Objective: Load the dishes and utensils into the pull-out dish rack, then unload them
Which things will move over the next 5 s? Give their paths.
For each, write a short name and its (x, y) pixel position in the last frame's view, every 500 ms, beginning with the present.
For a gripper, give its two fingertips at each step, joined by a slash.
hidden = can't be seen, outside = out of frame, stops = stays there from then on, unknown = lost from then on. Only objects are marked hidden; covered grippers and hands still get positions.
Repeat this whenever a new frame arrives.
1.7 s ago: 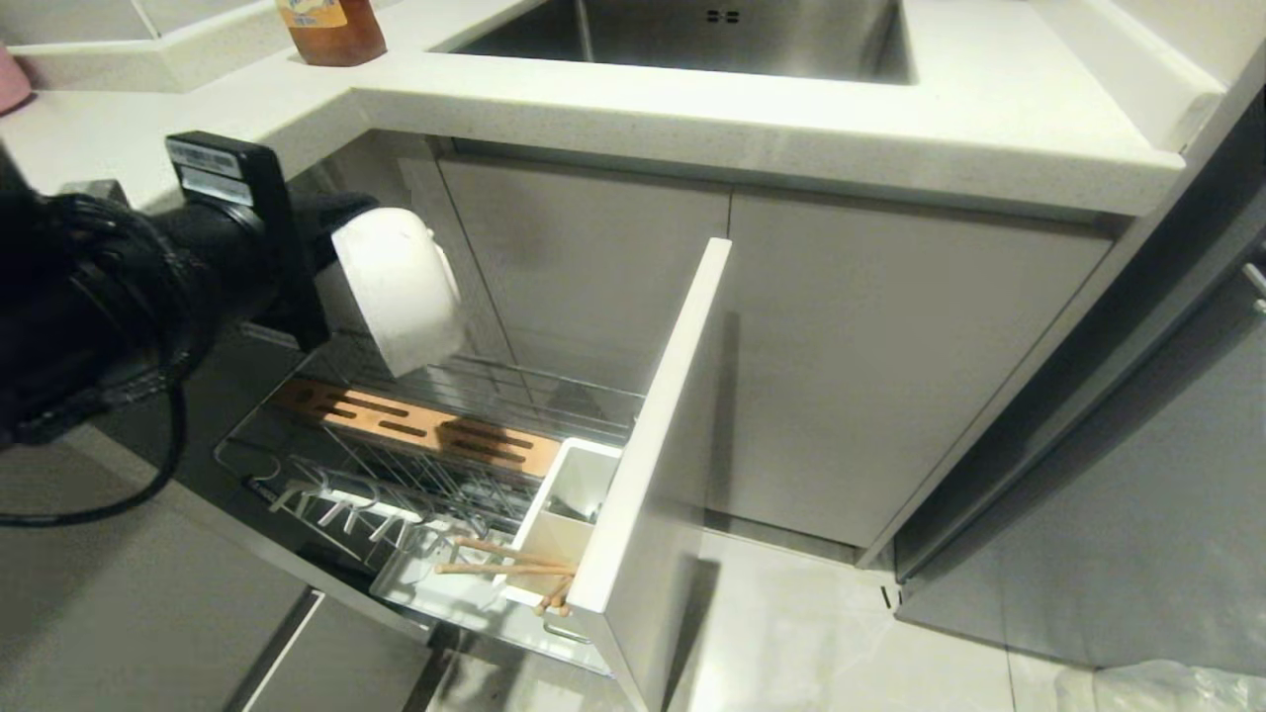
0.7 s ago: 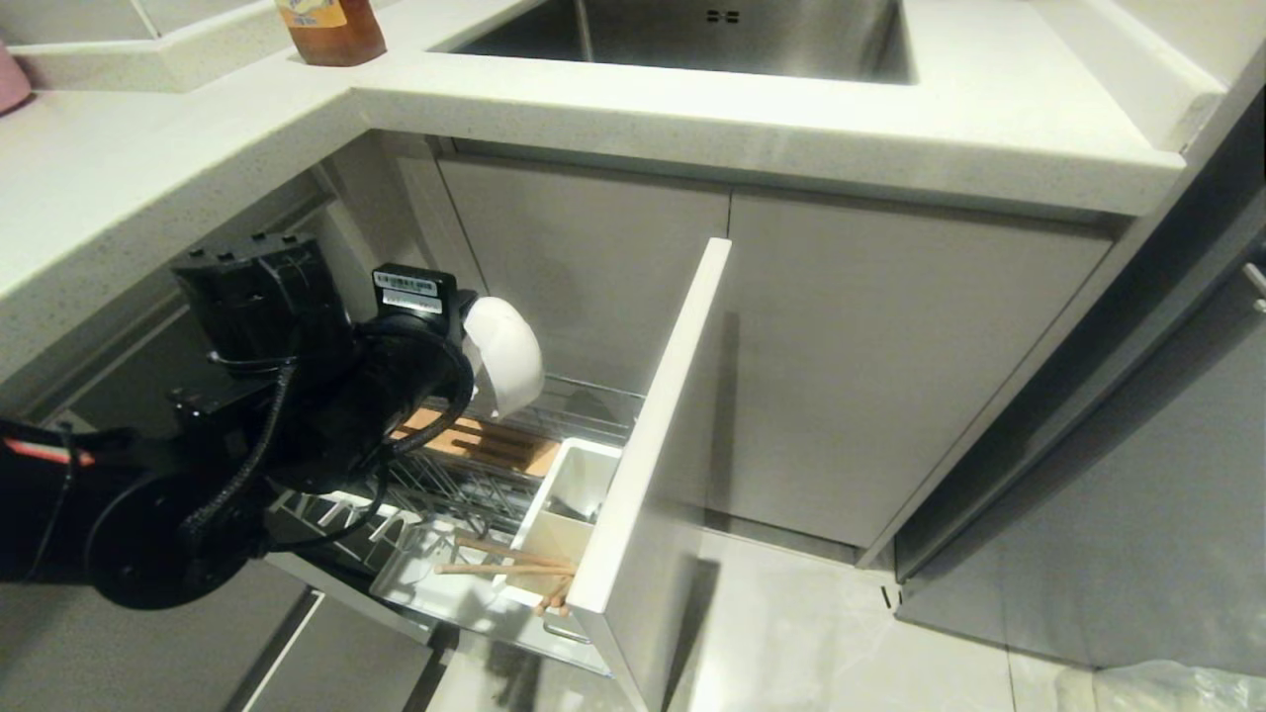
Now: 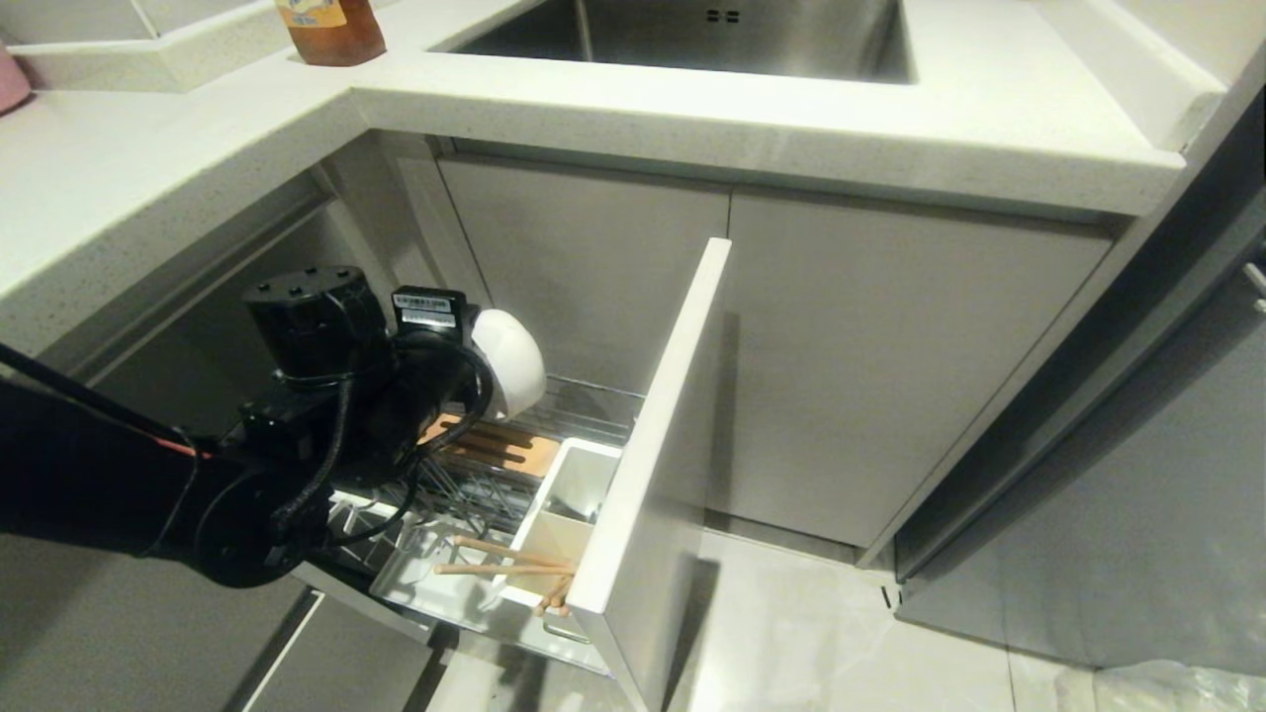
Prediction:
robot's left gripper: (476, 317)/(476, 313) (486, 325)/(485, 321) (487, 334)/(487, 332) (489, 340)/(489, 337) (488, 361)/(485, 316) (463, 377)/(461, 297) (407, 383)/(418, 325) (403, 248)/(404, 246) outside outside outside

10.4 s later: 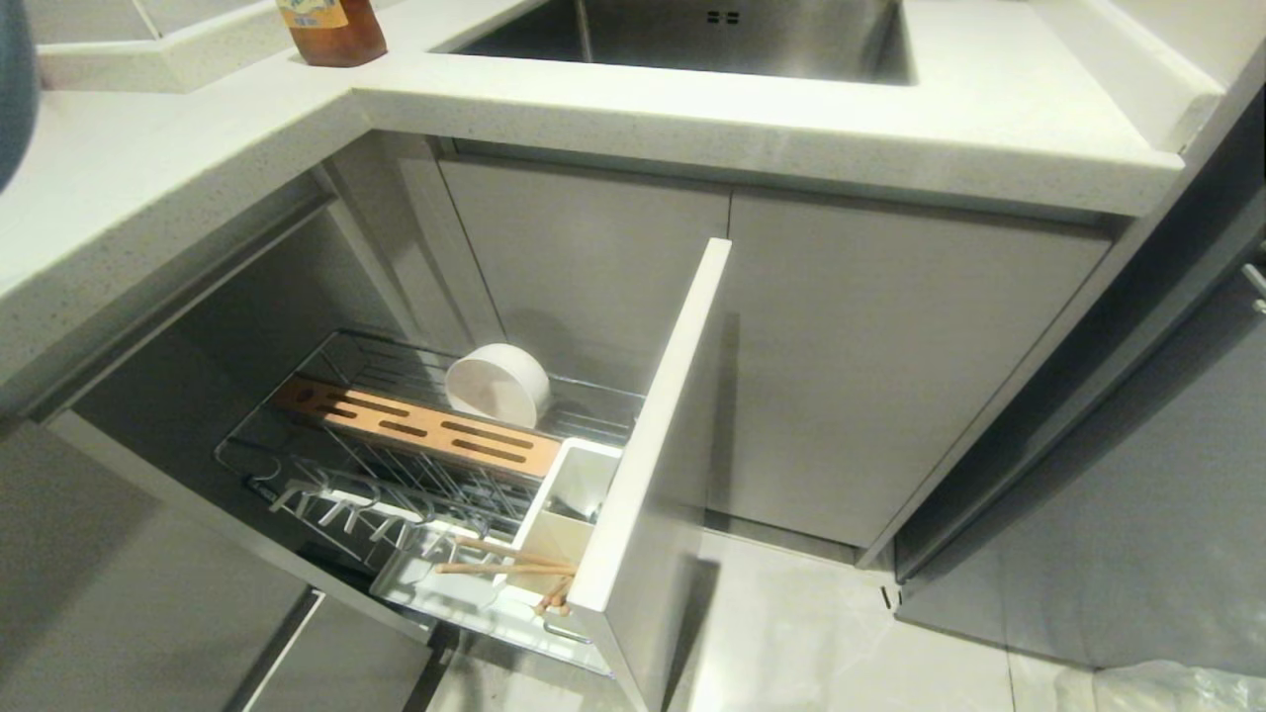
blue plate: (0, 75) (56, 172) (230, 243) (363, 315) (413, 353) (401, 369) (397, 385) (399, 413) (401, 416) (405, 405) (402, 425)
robot's left gripper: outside outside (259, 4)/outside (385, 179)/(386, 175) (352, 220)/(352, 217) (343, 257)/(343, 254) (341, 273)/(342, 270) (343, 309)/(343, 307) (352, 326)/(352, 323) (341, 294)/(342, 292) (346, 316)/(346, 314)

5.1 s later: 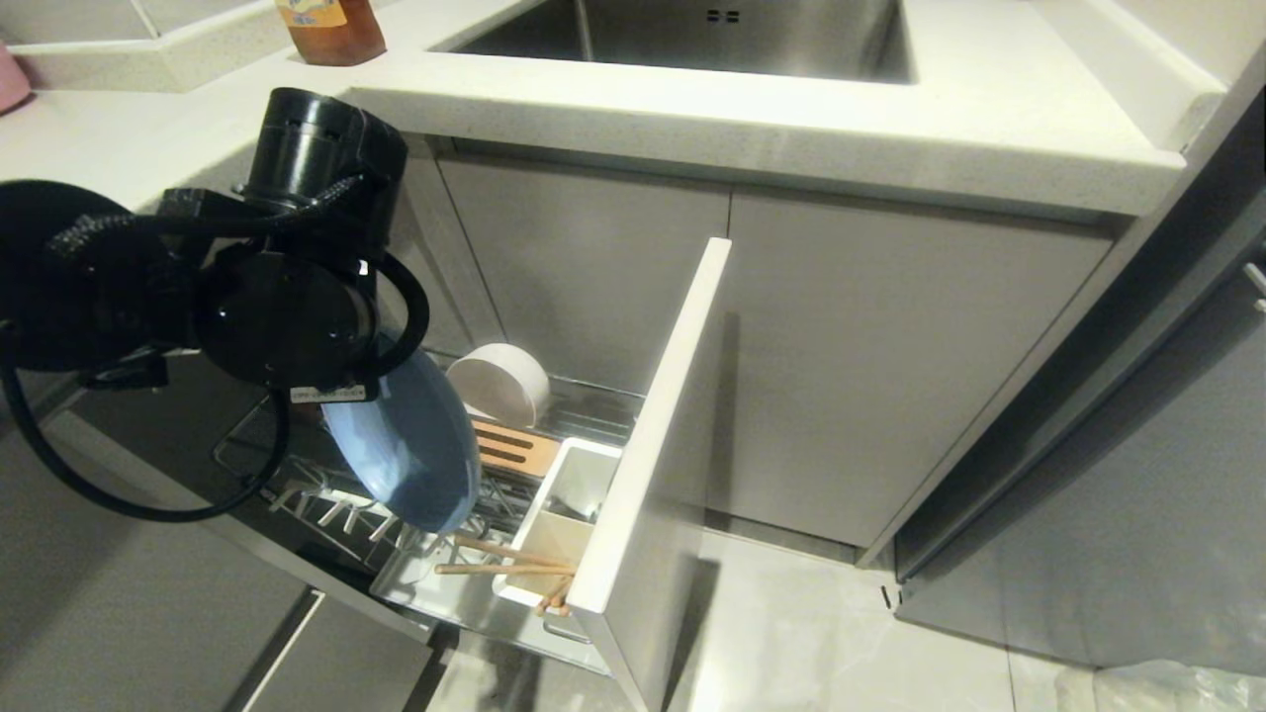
blue plate: (402, 427) (405, 411) (410, 405) (413, 412) (413, 426) (414, 440) (416, 450) (417, 459) stops
robot's left gripper: (348, 320)/(348, 318) (342, 315)/(342, 313) (336, 299)/(336, 296) (337, 317)/(337, 314) (338, 328)/(338, 326) (330, 356)/(330, 354) (336, 372)/(336, 369) (346, 391)/(346, 389) (351, 400)/(352, 397) (349, 423)/(355, 378) (338, 445)/(352, 357)

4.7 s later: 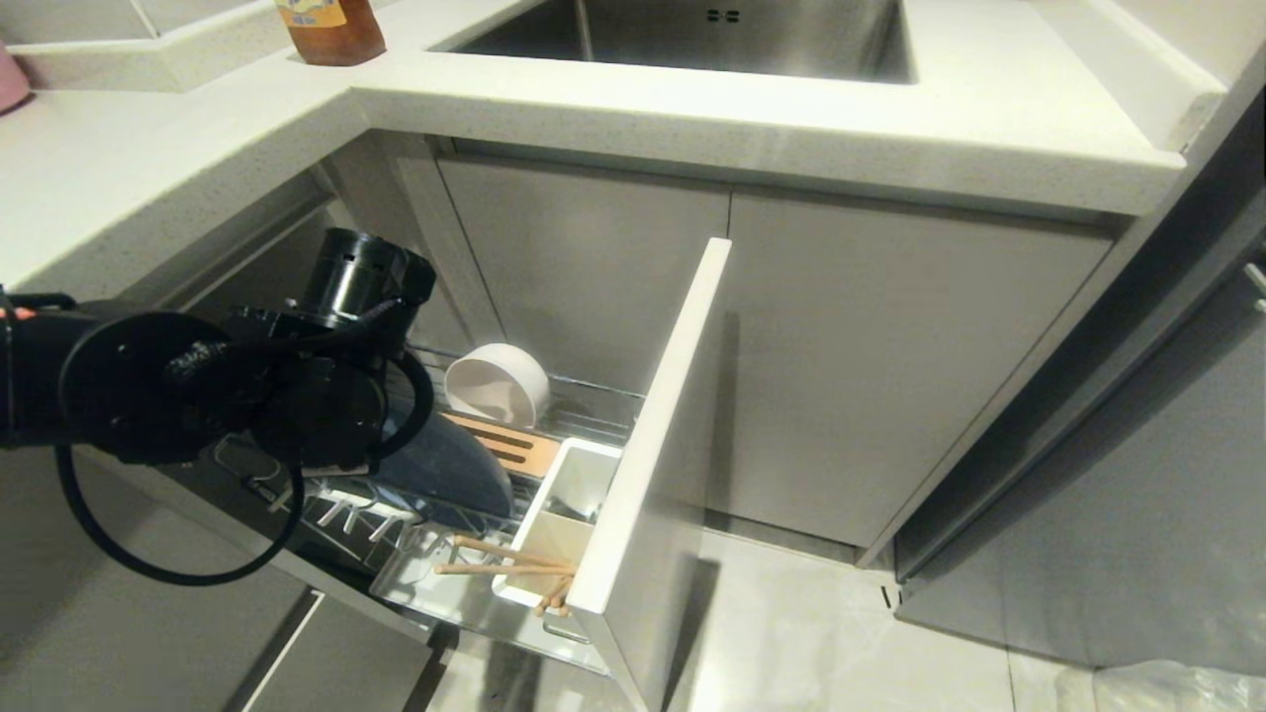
robot's left gripper: (346, 434)/(356, 365) (319, 460)/(343, 358) (256, 427)/(279, 356) outside outside outside outside outside stops

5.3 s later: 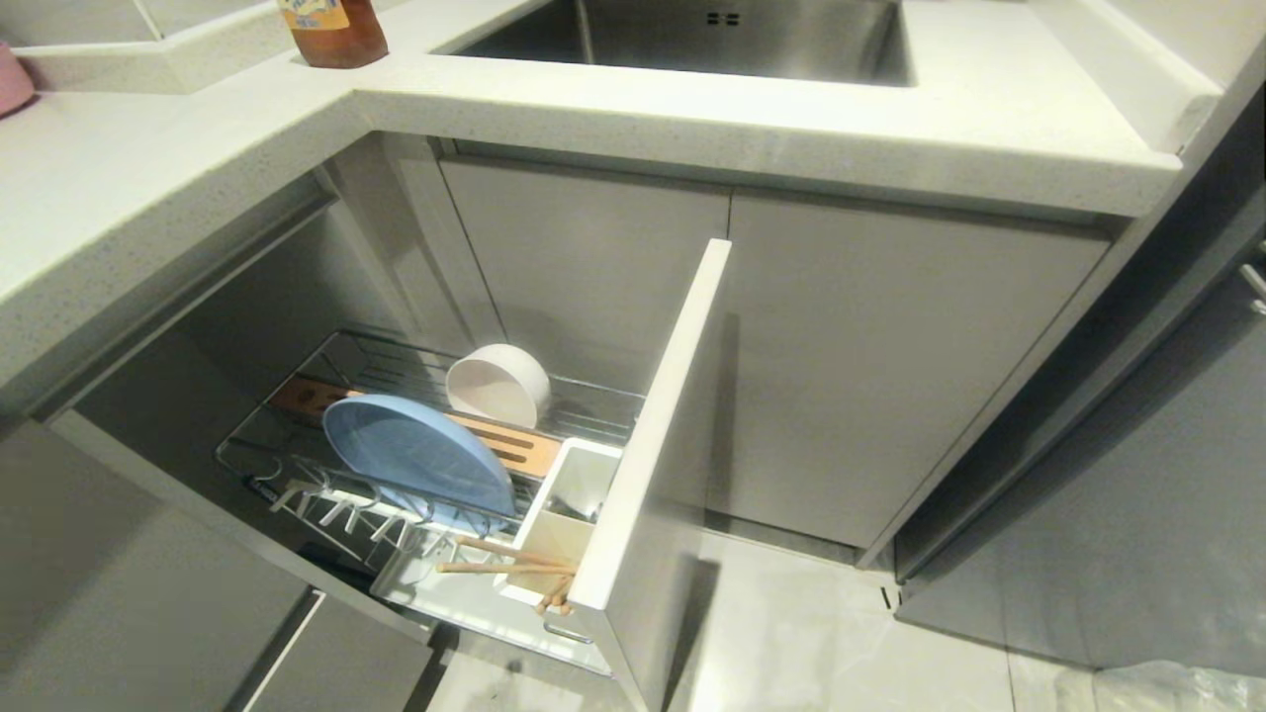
robot's left gripper: outside outside outside outside outside outside outside outside (201, 317)/(203, 314) (371, 451)/(398, 427) (366, 470)/(438, 405)

